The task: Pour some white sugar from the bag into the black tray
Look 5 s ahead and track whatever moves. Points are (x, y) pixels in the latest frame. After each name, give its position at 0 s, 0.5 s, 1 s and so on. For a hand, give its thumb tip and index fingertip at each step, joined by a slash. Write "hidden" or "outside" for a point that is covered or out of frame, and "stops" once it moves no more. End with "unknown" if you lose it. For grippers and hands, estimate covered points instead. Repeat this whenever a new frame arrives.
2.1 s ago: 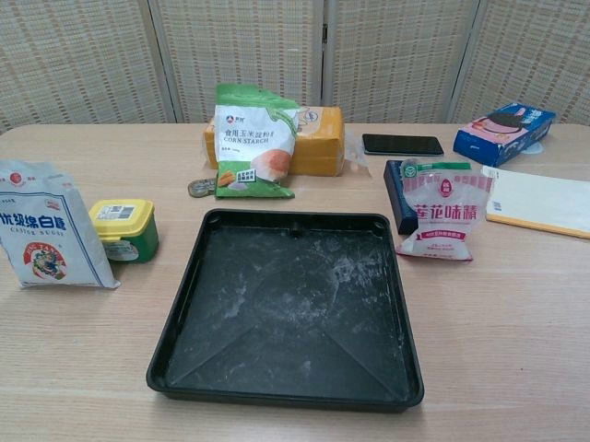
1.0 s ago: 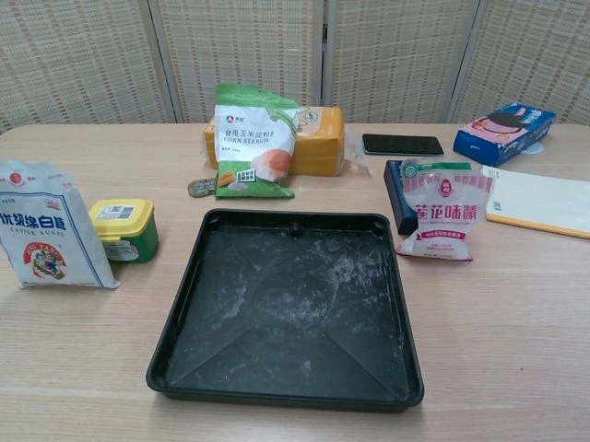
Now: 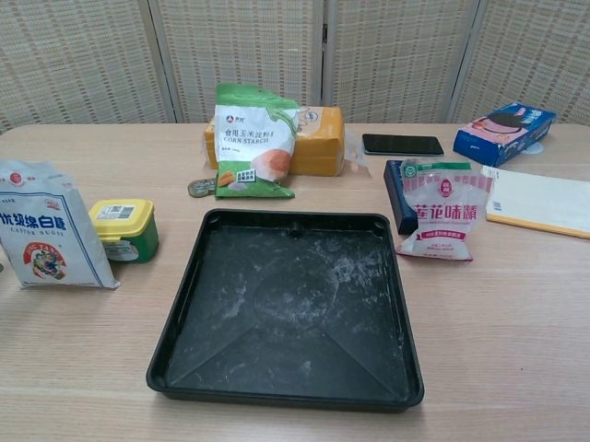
white and blue sugar bag: (44, 227) (45, 227) (51, 227) (35, 228) (29, 239) (45, 255) (66, 242) (80, 226) (84, 239) (97, 227) (112, 228)
left robot hand: (3, 268)/(0, 230) (39, 269)/(26, 232) (50, 270)/(42, 236) (49, 263)/(42, 239) (41, 277)/(37, 250) (58, 299)/(59, 264) (61, 280)/(72, 240) (67, 258)/(78, 218) (70, 258)/(69, 217) (87, 243)/(79, 208) (93, 232)/(87, 201)

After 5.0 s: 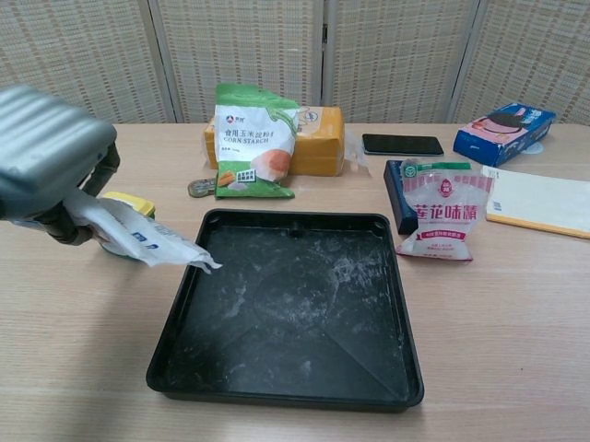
white and blue sugar bag: (112, 228) (119, 221) (131, 213) (140, 212) (134, 234) (116, 250) (92, 247) (90, 243) (114, 259) (125, 269) (125, 269)
white sugar: hidden hidden hidden hidden (242, 306) (250, 324) stops
left robot hand: (93, 232)/(87, 201) (97, 226)/(90, 196) (104, 213)/(98, 184) (109, 206)/(108, 179) (112, 238)/(113, 204) (110, 280)/(112, 241) (95, 291)/(101, 252) (89, 280)/(94, 246) (81, 266)/(94, 233) outside outside

